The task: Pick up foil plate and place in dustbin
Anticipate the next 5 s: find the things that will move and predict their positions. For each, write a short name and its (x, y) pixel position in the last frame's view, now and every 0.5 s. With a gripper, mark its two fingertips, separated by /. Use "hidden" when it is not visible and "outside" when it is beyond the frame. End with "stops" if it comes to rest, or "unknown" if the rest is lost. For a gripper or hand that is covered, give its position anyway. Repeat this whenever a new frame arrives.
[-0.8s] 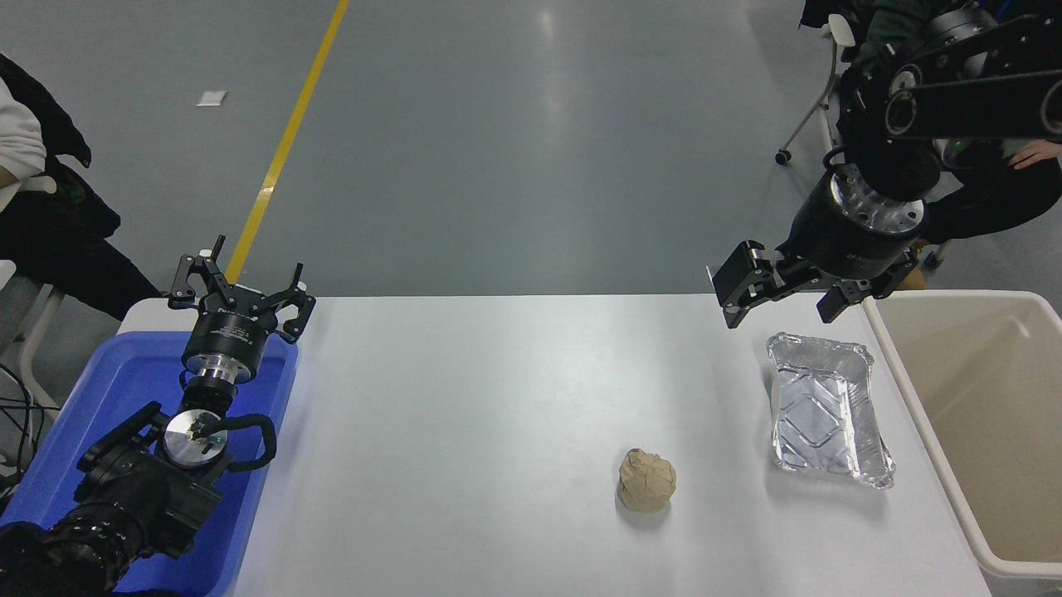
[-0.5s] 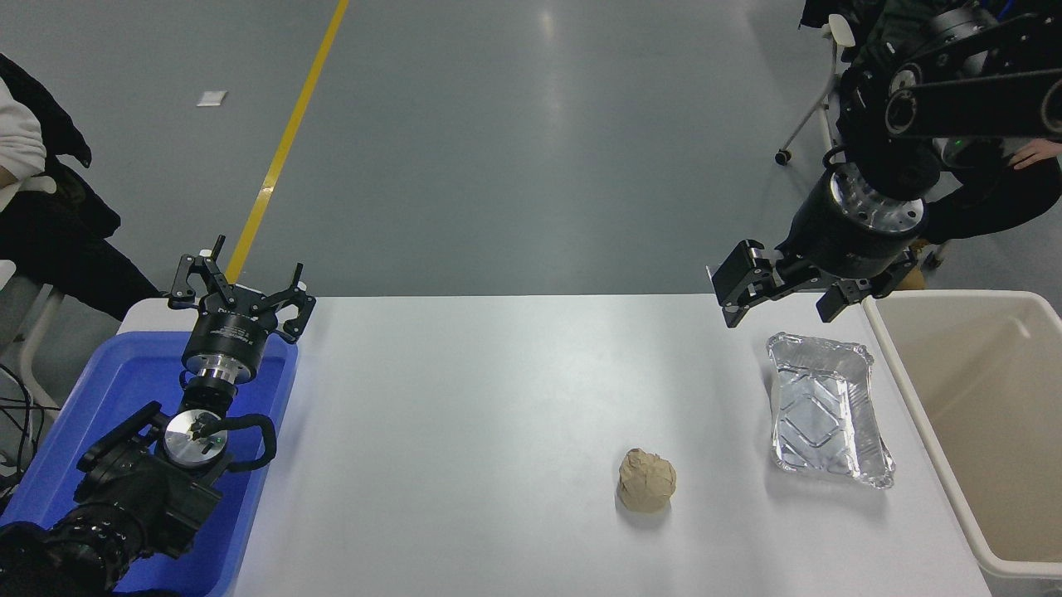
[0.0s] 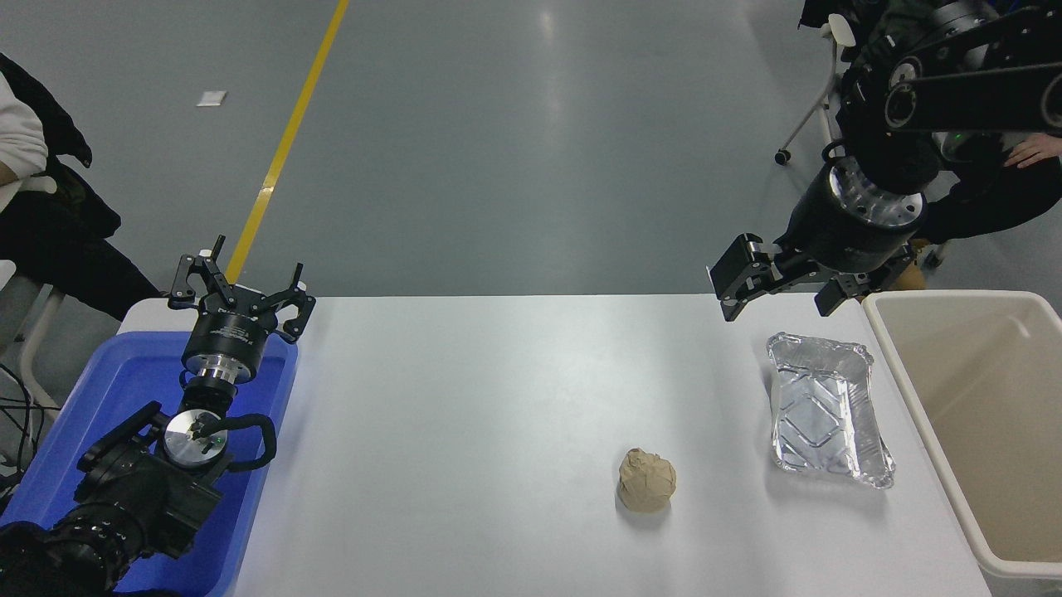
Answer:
robot's right gripper: (738, 313)/(824, 309) (739, 290)/(825, 286) (739, 289)/(822, 288) (776, 262)/(855, 271) (842, 274)/(924, 290) (882, 335)/(963, 347) (875, 383)/(952, 382) (862, 412)/(935, 408) (853, 427)/(912, 426) (866, 438)/(896, 438) (869, 440)/(869, 440)

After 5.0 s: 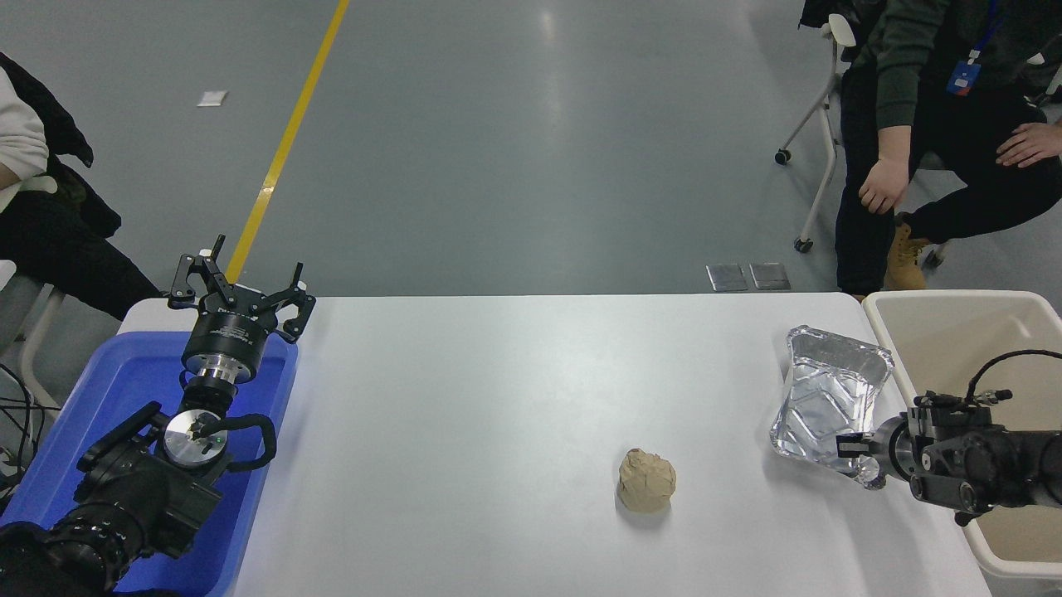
silver foil tray: (831, 403) (836, 336) (847, 244) (855, 167) (876, 133) (970, 133) (1040, 196) (1047, 297) (1031, 391) (996, 428) hidden
robot's right gripper: (869, 440)/(869, 440) (868, 379)/(868, 379) (902, 280)/(902, 280) (919, 192)/(919, 192) (932, 176)/(932, 176) (1046, 162)/(1046, 162) outside outside outside (1056, 411)/outside outside

